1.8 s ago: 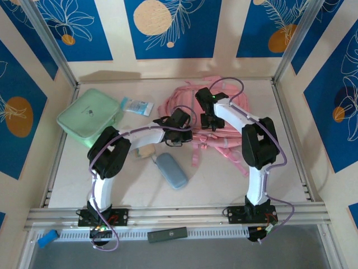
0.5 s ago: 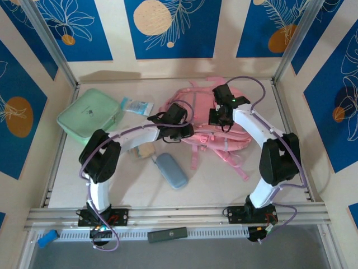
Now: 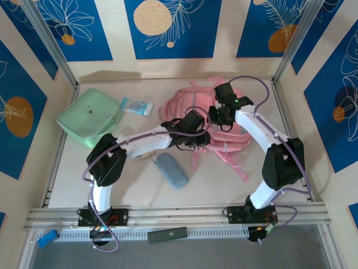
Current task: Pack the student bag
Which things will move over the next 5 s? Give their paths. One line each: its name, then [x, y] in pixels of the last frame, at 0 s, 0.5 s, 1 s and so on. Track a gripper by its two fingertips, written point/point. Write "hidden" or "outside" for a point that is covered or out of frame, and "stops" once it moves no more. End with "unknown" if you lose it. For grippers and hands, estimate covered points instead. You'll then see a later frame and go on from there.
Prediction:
robot's left gripper: [202, 141]/[207, 140] [197, 142]/[201, 142] [197, 142]/[200, 141] [199, 142]/[203, 141] [208, 140]/[215, 138] [209, 143]/[215, 142] [214, 137]/[216, 136] [213, 136]/[213, 136] [206, 135]/[206, 135] [208, 140]/[213, 142] [212, 138]/[219, 138]
robot's right gripper: [214, 120]/[214, 120] [212, 130]/[220, 129] [215, 130]/[217, 130] [217, 127]/[217, 127] [216, 126]/[216, 126] [216, 126]/[216, 126] [219, 124]/[219, 124] stops

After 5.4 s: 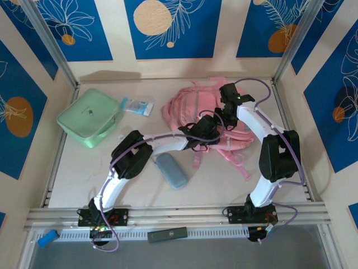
pink backpack: [209, 117] [208, 118] [206, 120] [206, 120] [204, 119] [208, 117] [214, 117] [218, 122] [217, 122] [233, 119] [236, 120]
robot's left gripper: [215, 138]/[218, 138] [210, 137]/[210, 137] [201, 139]/[201, 139] [199, 138]/[199, 138] [197, 138]/[197, 138] [193, 128]/[193, 128] [189, 129]/[190, 129] [181, 115]/[187, 117] [175, 113]/[180, 111] [196, 131]/[196, 131] [199, 138]/[199, 137]
robot's right gripper: [219, 123]/[220, 123] [219, 124]/[219, 124] [213, 123]/[222, 126] [209, 144]/[217, 142] [205, 136]/[208, 134] [217, 132]/[217, 132] [219, 130]/[219, 130] [211, 132]/[218, 131] [211, 141]/[221, 147] [225, 125]/[235, 134] [236, 131]/[243, 143]

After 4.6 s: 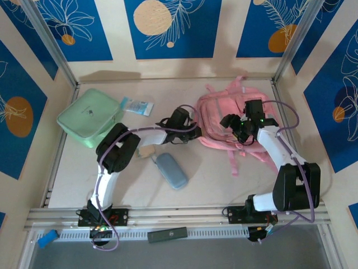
pink backpack: [236, 119] [236, 120] [236, 120] [233, 119] [225, 117] [225, 117] [225, 117] [223, 118] [219, 120] [215, 122] [211, 123]
robot's left gripper: [201, 134]/[201, 134] [199, 138]/[199, 138] [199, 138]/[199, 138] [197, 140]/[197, 140] [194, 144]/[195, 144] [194, 144]/[194, 144] [194, 144]/[194, 144] [194, 144]/[194, 144] [187, 147]/[187, 147] [176, 145]/[182, 144] [201, 148]/[208, 150]
robot's right gripper: [223, 125]/[234, 135] [236, 130]/[243, 142] [231, 130]/[238, 143] [228, 127]/[235, 140] [220, 127]/[224, 135] [230, 133]/[235, 141] [223, 126]/[230, 132] [224, 129]/[229, 133] [222, 128]/[222, 128] [219, 127]/[219, 127] [218, 127]/[218, 127]

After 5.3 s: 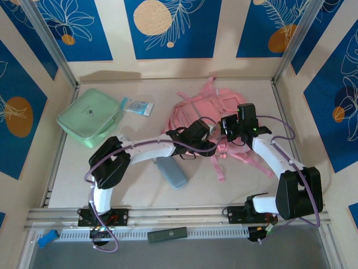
robot's left gripper: [206, 146]/[213, 149] [211, 141]/[218, 144] [211, 138]/[217, 141] [207, 138]/[215, 142] [209, 137]/[219, 141] [214, 135]/[217, 137] [215, 137]/[217, 139] [213, 136]/[221, 141] [216, 137]/[223, 140] [217, 137]/[222, 141] [211, 137]/[220, 143]

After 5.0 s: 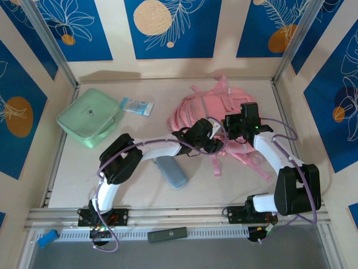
pink backpack: [215, 121] [220, 120] [219, 120] [219, 120] [220, 120] [219, 121] [216, 121] [206, 120] stops
robot's left gripper: [211, 137]/[220, 143] [219, 134]/[225, 137] [217, 139]/[223, 143] [215, 138]/[223, 142] [219, 137]/[224, 140] [221, 137]/[224, 139] [218, 139]/[218, 139] [191, 141]/[191, 141] [186, 139]/[187, 139] stops
robot's right gripper: [222, 124]/[222, 124] [226, 122]/[226, 122] [226, 123]/[226, 123] [225, 123]/[225, 123] [226, 123]/[226, 123] [227, 123]/[227, 123] [226, 123]/[226, 123] [212, 121]/[212, 121] [207, 117]/[214, 121] [191, 128]/[196, 124] [189, 127]/[189, 127]

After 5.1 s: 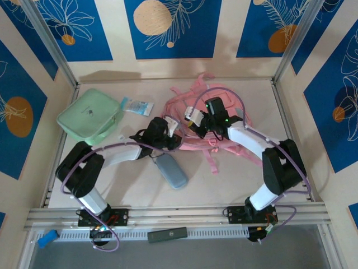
pink backpack: [206, 117] [206, 118] [207, 119] [204, 123] [197, 130] [198, 126] [203, 123] stops
blue pencil case: [172, 171] [172, 171] [172, 171] [175, 178] [182, 194] [183, 197] [183, 197] [183, 197] [183, 197] [192, 188] [207, 172]
robot's left gripper: [180, 139]/[181, 139] [170, 132]/[170, 132] [170, 132]/[170, 132] [167, 130]/[167, 130] [154, 127]/[154, 127] [160, 120]/[160, 120] [166, 112]/[167, 112] [151, 136]/[157, 134] [155, 188]/[163, 185] [173, 186]/[176, 184] [174, 178]/[177, 177]
robot's right gripper: [190, 125]/[190, 125] [189, 136]/[192, 127] [182, 141]/[188, 122] [181, 129]/[182, 126] [196, 129]/[196, 129] [195, 130]/[195, 130] [200, 123]/[201, 121] [183, 136]/[188, 129] [188, 182]/[201, 182] [182, 188]/[195, 190] [191, 179]/[191, 179]

